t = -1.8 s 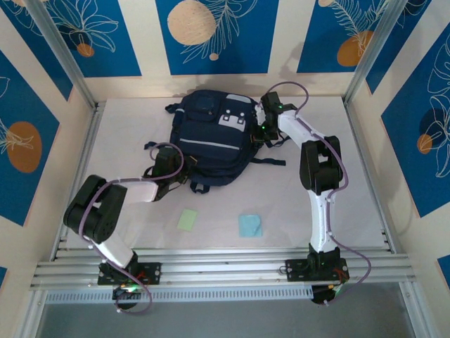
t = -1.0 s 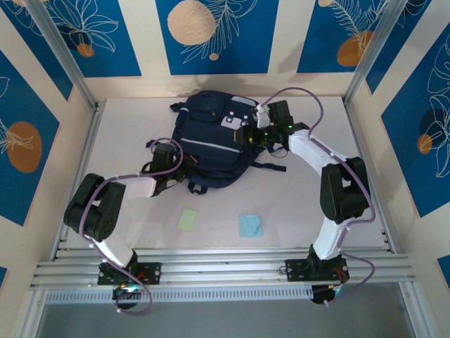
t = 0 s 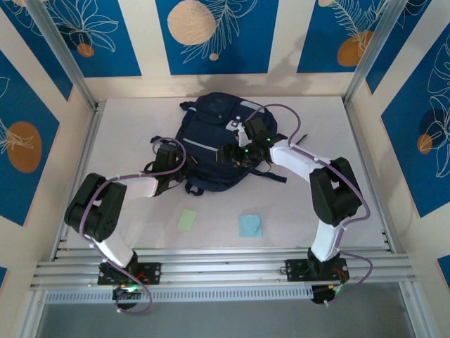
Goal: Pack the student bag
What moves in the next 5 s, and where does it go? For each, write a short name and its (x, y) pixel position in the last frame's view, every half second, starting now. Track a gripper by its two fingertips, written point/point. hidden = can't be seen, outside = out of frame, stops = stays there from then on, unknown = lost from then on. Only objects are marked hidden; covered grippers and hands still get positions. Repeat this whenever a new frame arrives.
robot's left gripper: (196, 163)/(196, 163) (198, 162)/(199, 162) (192, 156)/(199, 153) (208, 168)/(218, 167) (213, 165)/(225, 165) (214, 169)/(219, 169) (215, 171)/(216, 171) (209, 167)/(209, 167) (205, 171)/(209, 173) (202, 170)/(202, 170) (194, 166)/(194, 166)
robot's right gripper: (218, 160)/(235, 162) (212, 163)/(224, 173) (233, 154)/(248, 160) (235, 157)/(235, 157) (227, 156)/(227, 156) (226, 156)/(226, 156) (227, 156)/(227, 157) (228, 155)/(228, 156) (228, 156)/(228, 156) (232, 156)/(232, 156) (245, 146)/(246, 146)

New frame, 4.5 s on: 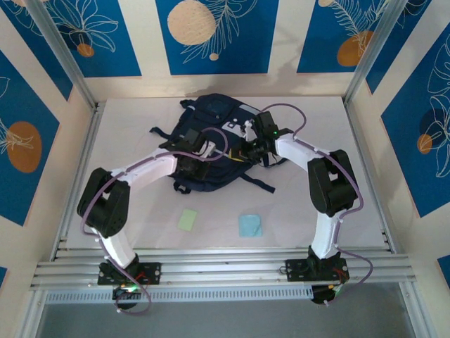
light blue folded cloth: (250, 225) (250, 225) (250, 225) (250, 225) (250, 225) (250, 225) (250, 225) (250, 225) (250, 225) (250, 225) (256, 213)
robot's left gripper: (202, 170)/(202, 170) (193, 165)/(193, 165) (221, 171)/(221, 171) (224, 170)/(224, 170) (226, 169)/(226, 169) (220, 176)/(220, 176) (192, 164)/(192, 164) (178, 156)/(192, 157) (185, 174)/(206, 168) (190, 182)/(210, 175) (191, 183)/(210, 177)
robot's right gripper: (232, 156)/(232, 156) (245, 146)/(245, 146) (259, 139)/(270, 147) (245, 162)/(256, 173) (242, 178)/(254, 191) (250, 180)/(251, 181) (250, 180)/(251, 181) (242, 172)/(254, 180) (238, 211)/(263, 212) (238, 228)/(263, 225) (244, 227)/(260, 225)

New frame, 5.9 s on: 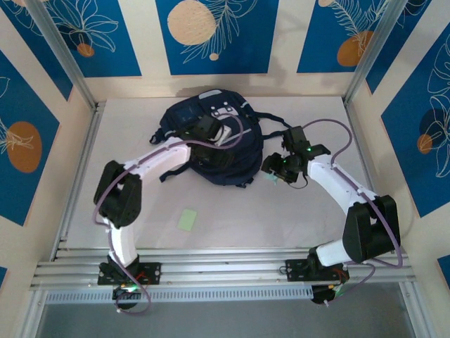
light blue folded cloth: (271, 175) (278, 177) (275, 175) (270, 172) (265, 170) (249, 161) (232, 149) (225, 145) (224, 144) hidden hidden
robot's left gripper: (210, 149)/(228, 159) (223, 145)/(231, 152) (229, 150)/(229, 150) (224, 150)/(229, 154) (224, 152)/(224, 153) (223, 135)/(223, 135) stops
robot's right gripper: (265, 170)/(277, 176) (273, 170)/(283, 176) (265, 168)/(274, 174) (259, 163)/(268, 168) (260, 163)/(268, 168) (246, 156)/(254, 162) (223, 138)/(239, 152) (225, 142)/(230, 147) (226, 146)/(232, 151) (219, 148)/(220, 150) (220, 149)/(224, 152)

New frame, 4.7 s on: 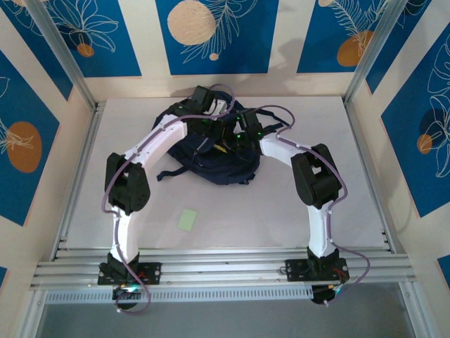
light green card: (187, 220) (187, 220) (187, 220) (187, 220) (187, 219) (185, 218) (211, 187) (221, 183) (238, 175) (255, 167) (269, 170)
robot's left gripper: (221, 133)/(222, 133) (217, 137)/(220, 138) (184, 167)/(207, 171) (172, 216)/(193, 219) (177, 220)/(195, 224) (179, 220)/(188, 222) (206, 191)/(214, 195) (217, 187)/(225, 191) (220, 183)/(230, 187) (213, 162)/(233, 173) (215, 151)/(231, 162)
robot's right gripper: (215, 145)/(217, 146) (227, 151)/(236, 156) (244, 158)/(264, 168) (243, 170)/(263, 181) (243, 171)/(263, 182) (244, 173)/(264, 184) (235, 168)/(247, 174) (229, 168)/(235, 172) (228, 173)/(228, 173) (261, 161)/(261, 161) (277, 164)/(277, 164)

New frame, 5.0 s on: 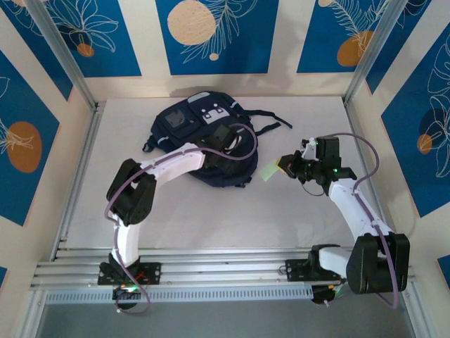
light green card: (269, 170) (269, 170) (264, 169) (243, 162) (227, 144) hidden hidden hidden hidden hidden hidden
robot's left gripper: (215, 151)/(231, 163) (215, 145)/(228, 154) (221, 150)/(221, 150) (221, 138)/(221, 138) (226, 139)/(226, 139) (227, 136)/(227, 136) (210, 133)/(225, 132) (188, 154)/(199, 151) (196, 169)/(206, 171) (197, 172)/(199, 172) (216, 184)/(216, 184)
robot's right gripper: (277, 164)/(277, 164) (277, 164)/(277, 164) (275, 163)/(275, 163) (251, 156)/(251, 156) (229, 135)/(229, 136) (230, 134)/(233, 141) (240, 155)/(249, 163) (218, 156)/(229, 162) (233, 157)/(243, 163) (229, 157)/(239, 164) (228, 159)/(238, 165)

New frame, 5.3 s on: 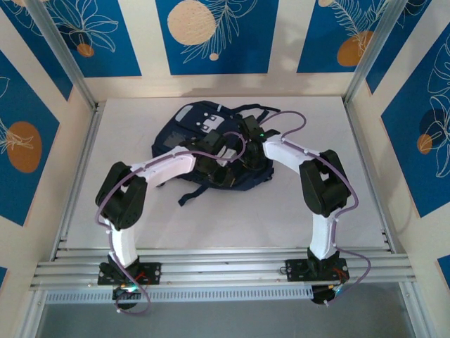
navy blue backpack: (212, 146) (212, 146) (212, 146) (212, 146) (215, 146) (217, 145) (222, 146) stops
robot's left gripper: (226, 182)/(231, 184) (207, 173)/(221, 174) (193, 166)/(206, 162) (197, 165)/(209, 158) (204, 161)/(205, 161) (206, 161)/(206, 161) (203, 160)/(203, 159) (190, 146)/(203, 142) (183, 169)/(195, 162) (196, 165)/(196, 165) (196, 166)/(196, 165)
robot's right gripper: (231, 156)/(241, 162) (228, 162)/(240, 167) (223, 176)/(232, 178) (226, 181)/(228, 181) (228, 181)/(229, 181) (246, 175)/(246, 175) (245, 176)/(246, 176) (211, 182)/(211, 182) (206, 181)/(207, 181) (213, 181)/(213, 181) (248, 174)/(249, 174)

